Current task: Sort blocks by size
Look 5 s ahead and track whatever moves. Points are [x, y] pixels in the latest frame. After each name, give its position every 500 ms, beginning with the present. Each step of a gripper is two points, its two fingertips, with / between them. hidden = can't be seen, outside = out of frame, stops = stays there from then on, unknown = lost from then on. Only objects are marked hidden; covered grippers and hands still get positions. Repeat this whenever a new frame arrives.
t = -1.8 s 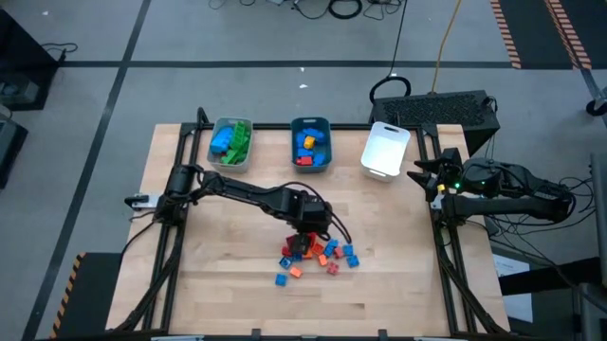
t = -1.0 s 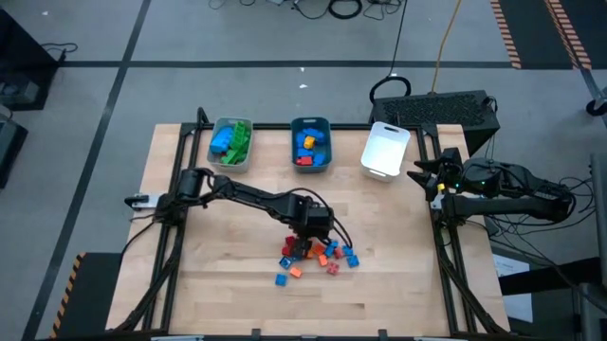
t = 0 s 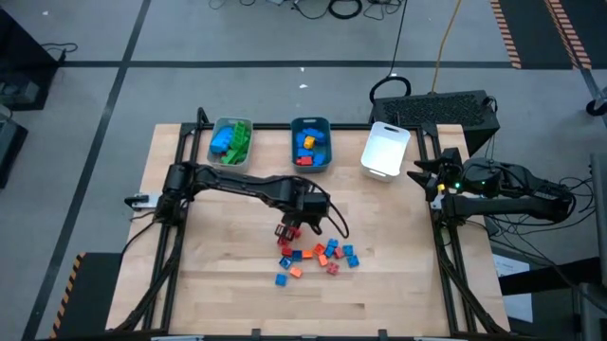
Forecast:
larger red block: [294, 230] [294, 231] [293, 232] hidden hidden hidden [302, 153] stops
robot's left gripper: [303, 209]/[298, 219] [298, 216]/[291, 228] [294, 220]/[287, 232] [301, 224]/[294, 235] [297, 228]/[294, 235] [316, 189]/[317, 197] [309, 140]/[314, 147] [313, 138]/[322, 153] [295, 161]/[300, 179] [277, 224]/[275, 243] [285, 234]/[281, 252]
robot's right gripper: [407, 172]/[413, 164] [407, 172]/[413, 164] [407, 172]/[413, 164] [407, 173]/[413, 164] [407, 172]/[413, 164] [407, 172]/[413, 164] [407, 172]/[413, 164] [402, 172]/[408, 161] [369, 194]/[372, 181] [365, 196]/[370, 185] [365, 196]/[370, 185]

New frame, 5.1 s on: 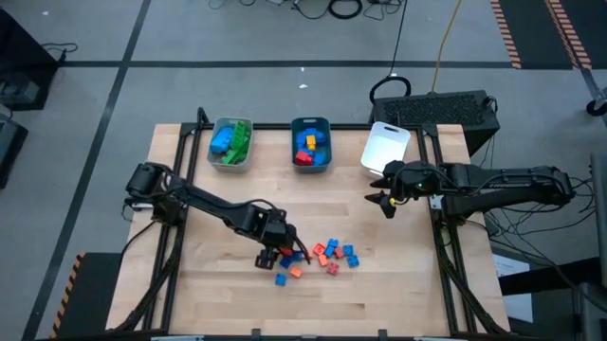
small red block: hidden hidden hidden hidden hidden [377, 146] [374, 151] [369, 160] stops
robot's left gripper: [284, 237]/[279, 254] [286, 232]/[282, 249] [289, 227]/[288, 235] [324, 148]/[327, 155] [365, 117]/[369, 124] [382, 145]/[386, 151] [378, 132]/[387, 146] [371, 145]/[377, 160] [325, 202]/[322, 217] [319, 230]/[313, 245] [331, 233]/[332, 251]
robot's right gripper: [366, 196]/[370, 186] [366, 196]/[370, 186] [366, 196]/[370, 186] [367, 202]/[371, 191] [367, 203]/[371, 192] [367, 202]/[371, 192] [367, 202]/[371, 192] [367, 203]/[371, 192] [367, 203]/[371, 192] [368, 205]/[372, 194] [430, 182]/[428, 167]

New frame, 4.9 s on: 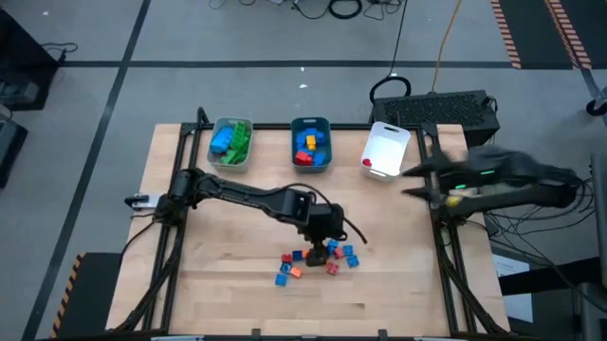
small orange block: [307, 254] hidden hidden hidden hidden [376, 136] [381, 142] hidden hidden [379, 170] [379, 170]
robot's left gripper: [330, 238]/[330, 256] [311, 242]/[313, 260] [309, 247]/[310, 264] [310, 250]/[311, 256] [355, 172]/[358, 177] [377, 132]/[381, 136] [385, 139]/[388, 143] [385, 141]/[392, 150] [397, 164]/[401, 181] [347, 238]/[346, 255] [354, 240]/[352, 256]
robot's right gripper: [405, 190]/[404, 175] [461, 176]/[457, 165] [442, 186]/[439, 175] stops

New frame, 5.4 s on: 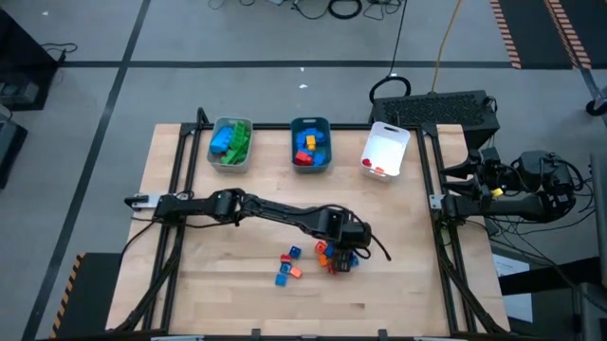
small blue block: hidden hidden hidden [376, 190] [381, 174] [386, 159] [391, 146] stops
robot's left gripper: [353, 239]/[351, 256] [346, 243]/[344, 258] [350, 241]/[349, 250] [373, 185]/[376, 194] [379, 140]/[384, 147] [377, 138]/[386, 147] [381, 191]/[385, 206] [364, 245]/[367, 262] [354, 256]/[359, 272] [349, 259]/[354, 273] [351, 261]/[352, 266]

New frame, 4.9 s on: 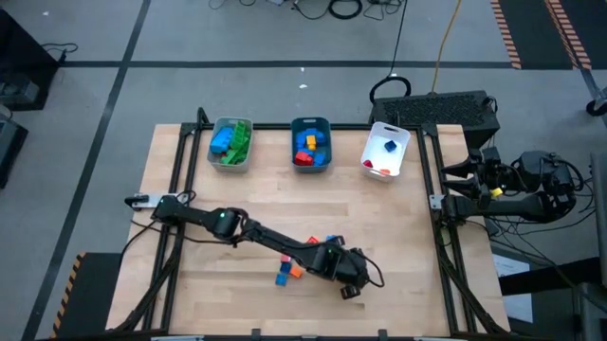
small blue block: hidden hidden hidden [381, 151] [379, 169] stops
small red block: hidden [333, 249] [333, 249] [333, 249] [333, 249] hidden hidden hidden hidden hidden [371, 155]
small blue block: [331, 240] hidden hidden [331, 240] [331, 240] hidden hidden hidden hidden hidden [334, 222]
robot's left gripper: [349, 262]/[351, 268] [363, 230]/[365, 236] [383, 158]/[386, 163] [385, 141]/[389, 145] [386, 165]/[393, 175] [340, 236]/[342, 250] [331, 234]/[333, 248] [336, 237]/[338, 244] [372, 200]/[374, 205] [386, 142]/[389, 146] [378, 133]/[388, 144]

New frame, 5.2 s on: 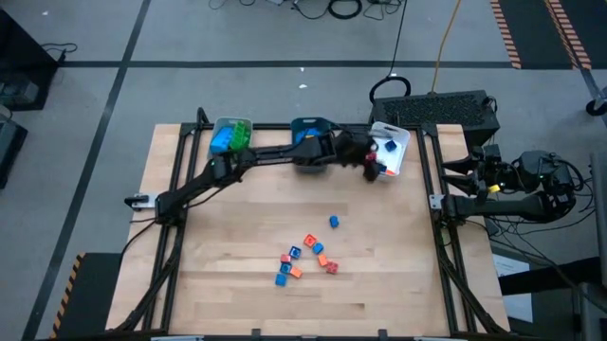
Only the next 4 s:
small blue block: [334, 222] hidden [334, 222] hidden hidden [380, 145] [385, 168] stops
robot's left gripper: [374, 153]/[384, 165] [341, 213]/[332, 228] [346, 211]/[336, 226] [338, 216]/[330, 227] [348, 214]/[345, 219] [382, 141]/[385, 146] [377, 142]/[384, 152] [337, 233]/[335, 249] [314, 237]/[319, 252]

